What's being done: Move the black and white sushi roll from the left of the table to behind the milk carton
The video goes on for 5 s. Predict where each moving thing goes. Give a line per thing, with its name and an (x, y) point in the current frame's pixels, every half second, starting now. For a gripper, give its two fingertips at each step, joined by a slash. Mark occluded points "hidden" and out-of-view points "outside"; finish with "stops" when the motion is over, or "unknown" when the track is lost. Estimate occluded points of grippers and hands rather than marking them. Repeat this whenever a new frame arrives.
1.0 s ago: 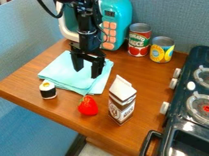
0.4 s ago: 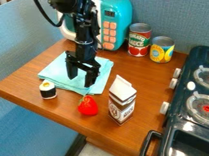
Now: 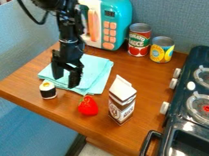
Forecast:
black and white sushi roll: (48, 90) (48, 90) (48, 90) (48, 90) (48, 89) (55, 82) (89, 62) (117, 67) (129, 73) stops
black robot gripper: (58, 78)/(73, 87) (50, 79)/(65, 89) (42, 81)/(56, 92) (40, 86)/(55, 95) (43, 90)/(56, 96) (51, 85)/(61, 89) (85, 66)/(95, 69) (112, 70)/(122, 73) (124, 76)/(134, 79) (120, 74)/(134, 79) (116, 72)/(133, 79)

